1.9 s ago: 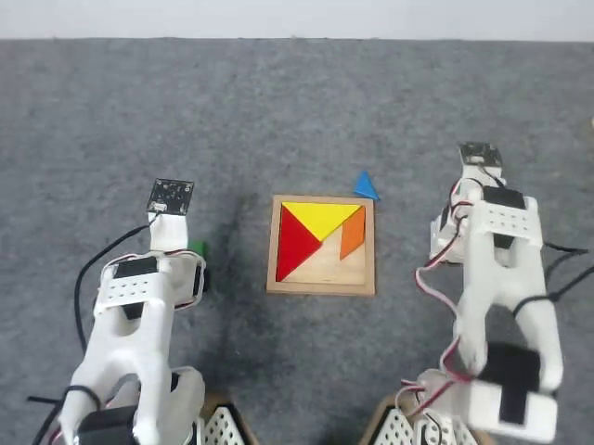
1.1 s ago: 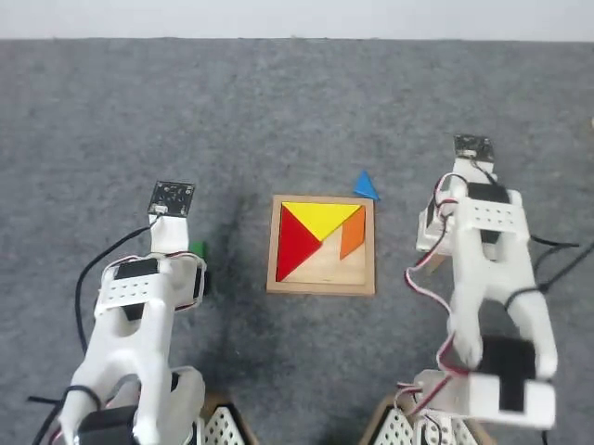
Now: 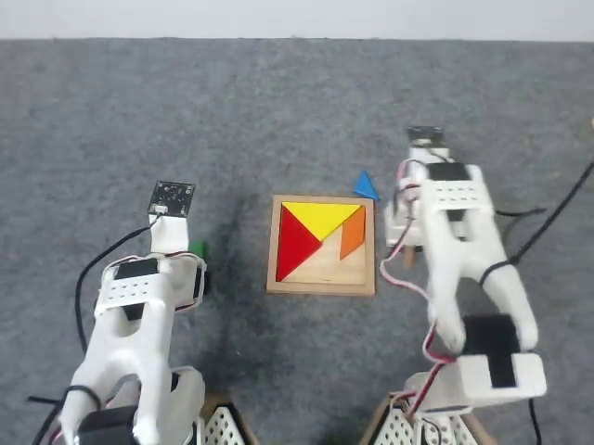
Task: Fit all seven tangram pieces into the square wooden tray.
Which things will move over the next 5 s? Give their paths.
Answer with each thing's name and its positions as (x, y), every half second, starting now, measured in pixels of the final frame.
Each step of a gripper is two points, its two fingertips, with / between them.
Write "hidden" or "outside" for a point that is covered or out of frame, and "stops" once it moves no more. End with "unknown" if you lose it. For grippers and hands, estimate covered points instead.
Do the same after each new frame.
small tan triangle: (410, 251) (361, 249) (352, 246) (338, 241) (348, 243) (350, 240) (338, 239) stops
right gripper: (405, 247)/(418, 248) (355, 247)/(368, 247) (345, 244)/(359, 243) (331, 238)/(344, 236) (342, 237)/(357, 236) (343, 237)/(360, 236) (324, 242)/(338, 238) (305, 236)/(318, 233) (311, 228)/(324, 224) (377, 230)/(390, 228) (426, 237)/(440, 236)

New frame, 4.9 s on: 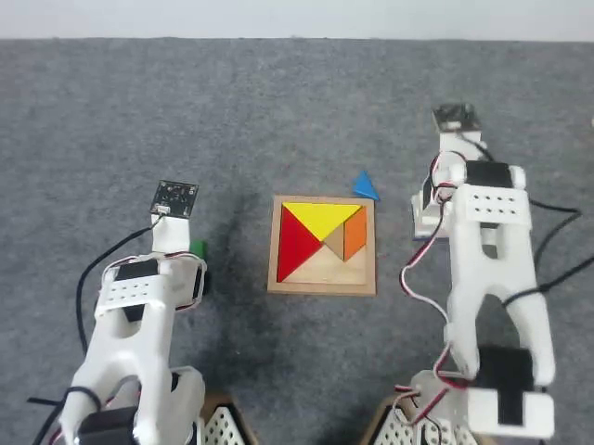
green square: (187, 257) (187, 257) (187, 257) (188, 257) (189, 257) (194, 255) (201, 250) hidden hidden (324, 266) (324, 266)
left gripper: (176, 291)/(204, 291) (163, 276)/(193, 277) (161, 260)/(197, 262) (161, 249)/(201, 253) (166, 259)/(206, 264) (175, 261)/(214, 268) (213, 246)/(245, 256) (271, 242)/(299, 257) (306, 260)/(333, 278) (309, 254)/(332, 268) (307, 245)/(323, 253)
right gripper: (430, 232)/(444, 232) (413, 256)/(426, 255) (424, 271)/(437, 270) (432, 285)/(445, 284) (431, 290)/(444, 290) (431, 295)/(444, 294) stops

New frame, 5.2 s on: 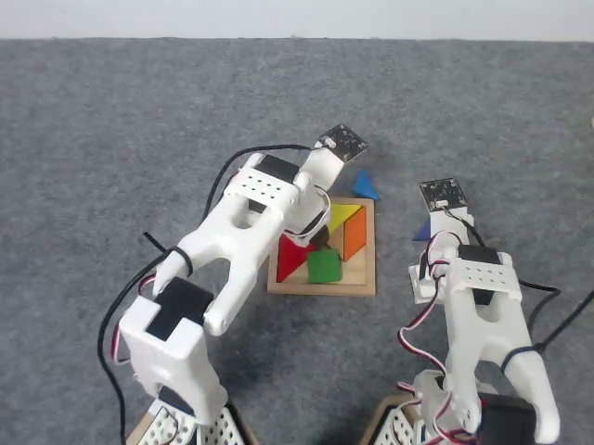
left gripper: (306, 240)/(320, 247) (297, 251)/(310, 259) (324, 264)/(338, 273) (325, 267)/(340, 277) (311, 264)/(326, 273) (304, 257)/(318, 266) (296, 250)/(310, 259) (289, 243)/(303, 251) (287, 232)/(301, 240) (298, 248)/(313, 256) (301, 259)/(315, 268)

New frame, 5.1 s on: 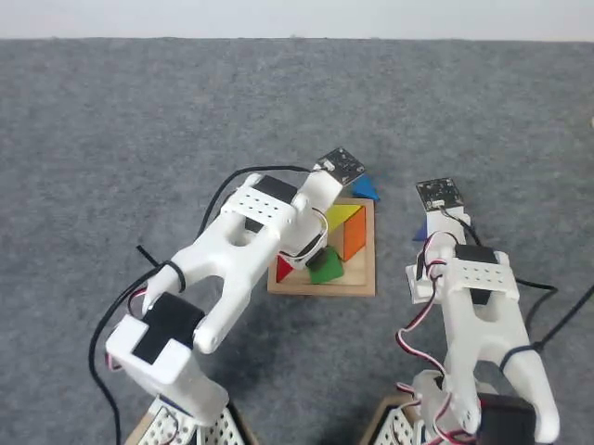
green square: (324, 264) (328, 268) (328, 268) (327, 268) (326, 267) hidden (314, 257) stops
left gripper: (301, 261)/(315, 269) (306, 241)/(320, 249) (315, 251)/(329, 261) (323, 267)/(337, 278) (319, 277)/(333, 288) (302, 272)/(316, 281) (280, 270)/(294, 277) (246, 266)/(261, 271) (212, 261)/(228, 265) (199, 259)/(215, 261) (199, 258)/(215, 261)
right gripper: (425, 296)/(438, 295) (425, 296)/(438, 295) (425, 296)/(438, 295) (425, 296)/(438, 295) (425, 296)/(438, 295) (425, 296)/(438, 295) (425, 284)/(439, 283) (424, 254)/(442, 254) (423, 223)/(444, 225) (423, 215)/(449, 220) (416, 227)/(448, 230)

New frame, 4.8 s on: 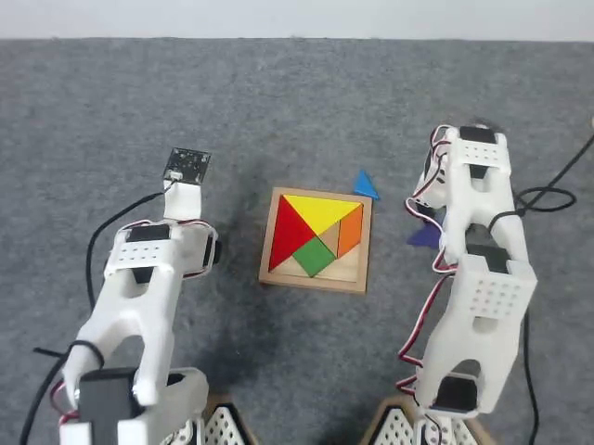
purple triangle: (432, 236) (426, 236) (443, 235) (466, 235) (455, 234) (446, 234) hidden hidden hidden hidden hidden
right gripper: (424, 219)/(453, 226) (405, 239)/(441, 236) (428, 230)/(460, 235) (461, 213)/(488, 230) (444, 217)/(471, 226) (424, 217)/(451, 217) (401, 209)/(428, 198) (412, 222)/(437, 210) (424, 236)/(446, 223) (431, 246)/(451, 232) (421, 245)/(441, 228)

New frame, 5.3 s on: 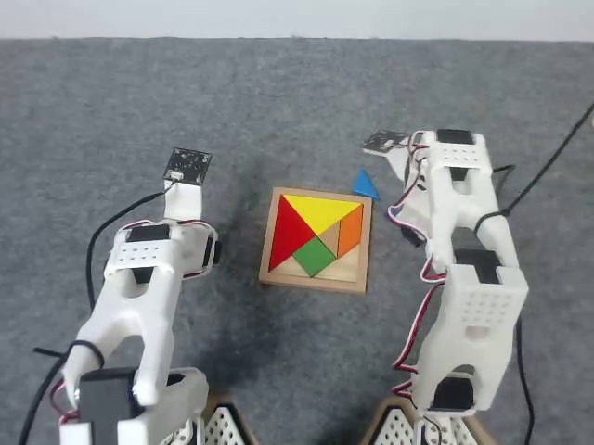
purple triangle: (414, 225) (413, 223) (409, 222) (404, 223) (398, 223) (399, 224) (410, 225) (415, 238) (366, 234) (335, 243) (343, 247)
right gripper: (415, 245)/(435, 225) (413, 234)/(431, 220) (409, 232)/(428, 219) (399, 230)/(419, 217) (389, 229)/(409, 215) (387, 229)/(410, 215) (398, 230)/(427, 217) (402, 235)/(432, 230) (354, 228)/(383, 226) (320, 237)/(351, 238) (325, 241)/(360, 248)

